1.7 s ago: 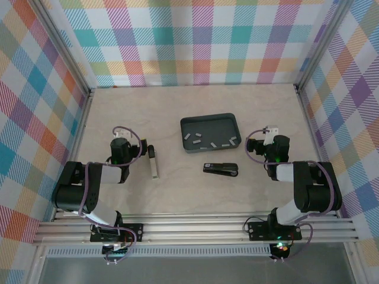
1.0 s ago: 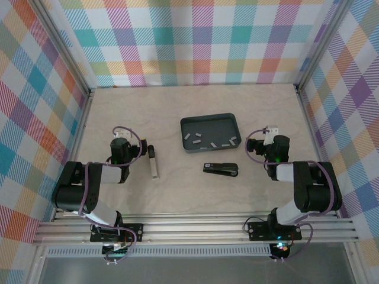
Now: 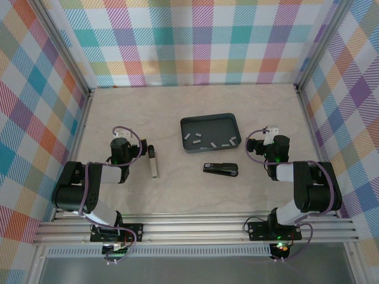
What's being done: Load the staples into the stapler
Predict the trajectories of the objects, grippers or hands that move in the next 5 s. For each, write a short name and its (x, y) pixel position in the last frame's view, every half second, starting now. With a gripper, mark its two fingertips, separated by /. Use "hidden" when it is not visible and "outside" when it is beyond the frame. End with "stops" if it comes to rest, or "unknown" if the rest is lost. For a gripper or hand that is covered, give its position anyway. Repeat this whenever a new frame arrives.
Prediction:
black stapler: (221, 169) (221, 169) (221, 169) (221, 169) (221, 169) (221, 169) (221, 169) (218, 165) (203, 154) (189, 159) (187, 160)
robot's left gripper: (122, 142)/(141, 140) (124, 136)/(142, 136) (159, 122)/(170, 131) (203, 149)/(204, 164) (228, 159)/(226, 172) (234, 164)/(233, 173) (233, 164)/(232, 173) (232, 164)/(231, 169) (213, 147)/(213, 152) (196, 151)/(196, 156) (195, 153)/(195, 158)
robot's right gripper: (249, 138)/(268, 137) (250, 134)/(269, 134) (250, 128)/(268, 129) (251, 141)/(267, 142) (254, 144)/(269, 148) (255, 144)/(270, 149) (254, 146)/(269, 151) (254, 146)/(269, 150) (245, 143)/(258, 142) (212, 161)/(217, 147) (198, 165)/(198, 150)

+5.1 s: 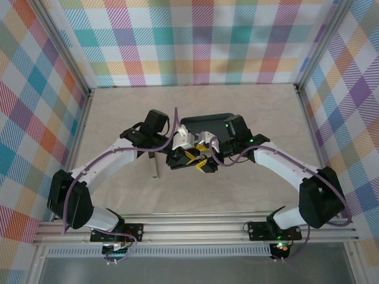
black stapler: (187, 160) (189, 158) (190, 157) (194, 154) (198, 152) (198, 151) (199, 152) (199, 154) (199, 158) (199, 163) (198, 164)
robot's left gripper: (195, 153)/(195, 158) (197, 151)/(197, 157) (197, 149)/(197, 154) (188, 142)/(189, 147) (176, 139)/(179, 142) (171, 140)/(175, 141) (170, 143)/(173, 144) (156, 148)/(164, 147) (157, 144)/(167, 146) (192, 148)/(194, 158) (201, 157)/(200, 166)
robot's right gripper: (197, 166)/(196, 151) (195, 163)/(194, 151) (195, 161)/(195, 153) (206, 160)/(206, 153) (212, 158)/(214, 151) (213, 158)/(215, 151) (214, 160)/(217, 153) (215, 160)/(217, 152) (214, 161)/(216, 154) (213, 164)/(214, 156) (212, 164)/(213, 156)

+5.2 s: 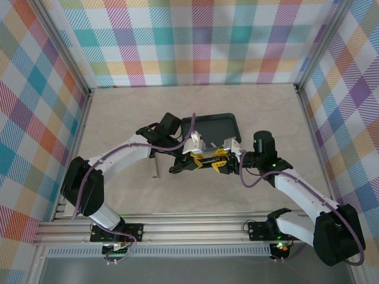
black stapler: (198, 164) (197, 164) (184, 167) (195, 167) (202, 168) (205, 169) (207, 171) stops
robot's left gripper: (202, 159)/(202, 166) (200, 161)/(200, 164) (190, 164)/(191, 167) (201, 163)/(201, 166) (214, 168)/(214, 170) (218, 167)/(218, 174) (215, 152)/(219, 162) (166, 136)/(178, 140) (142, 137)/(157, 138) (143, 148)/(155, 149) (146, 152)/(154, 152)
robot's right gripper: (212, 164)/(213, 156) (212, 164)/(214, 152) (220, 149)/(230, 137) (240, 134)/(253, 136) (247, 139)/(260, 145) (247, 140)/(260, 147) (246, 140)/(258, 146) (231, 142)/(243, 144) (223, 145)/(234, 146) stops

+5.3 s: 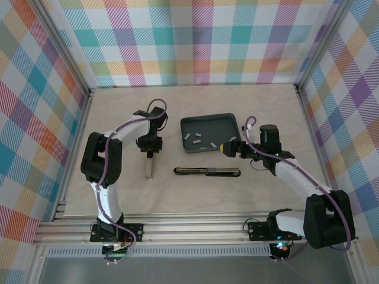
beige stapler with black tip: (150, 162) (149, 158) (160, 152) (172, 156) (175, 158) (174, 158) (173, 158) (172, 157) (174, 153) stops
robot's left gripper: (147, 152)/(153, 152) (147, 150)/(152, 151) (158, 137)/(162, 139) (175, 145)/(176, 149) (177, 148)/(178, 152) (178, 150)/(179, 154) (177, 150)/(177, 154) (160, 147)/(163, 151) (134, 148)/(137, 149) (137, 143)/(146, 146) (159, 135)/(164, 148)
robot's right gripper: (221, 147)/(232, 147) (221, 146)/(232, 146) (211, 144)/(222, 140) (195, 159)/(197, 145) (185, 161)/(184, 148) (181, 161)/(180, 154) (182, 160)/(182, 154) (185, 157)/(185, 151) (182, 151)/(183, 146) (175, 149)/(176, 143) (175, 154)/(175, 147)

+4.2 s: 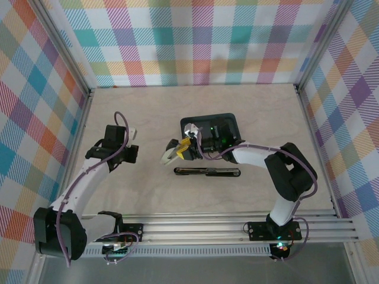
beige stapler with black tip: (175, 151) (175, 152) (174, 152) (174, 153) (174, 154) (171, 155) (167, 157) (165, 156) (167, 156) (170, 157) (173, 160)
robot's left gripper: (131, 151)/(131, 151) (146, 136)/(156, 145) (167, 136)/(169, 149) (176, 143)/(176, 153) (175, 146)/(175, 150) (165, 146)/(166, 150) (155, 152)/(157, 156) (148, 154)/(150, 158) (146, 157)/(148, 160) (146, 160)/(148, 164) (147, 162)/(149, 165)
robot's right gripper: (177, 153)/(178, 147) (174, 149)/(175, 142) (175, 156)/(175, 149) (175, 154)/(175, 148) (175, 155)/(175, 149) (177, 156)/(177, 149) (175, 155)/(176, 149) (173, 153)/(174, 147) (178, 151)/(179, 145) (185, 152)/(186, 146) (193, 155)/(195, 150)

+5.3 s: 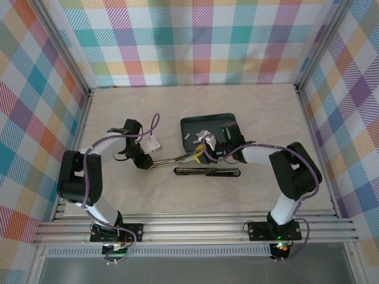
robot's left gripper: (147, 162)/(149, 165) (148, 161)/(151, 164) (148, 159)/(150, 162) (147, 158)/(150, 161) (152, 153)/(155, 156) (152, 152)/(155, 156) (151, 152)/(154, 156) (151, 151)/(154, 156) (150, 151)/(153, 155) (149, 145)/(154, 151) (148, 131)/(157, 137)
robot's right gripper: (196, 156)/(197, 152) (197, 155)/(199, 151) (198, 155)/(200, 152) (199, 158)/(201, 155) (201, 157)/(203, 155) (202, 160)/(203, 158) (203, 159)/(205, 158) (205, 161)/(208, 160) (206, 161)/(212, 160) (206, 154)/(213, 155) (202, 153)/(208, 155)

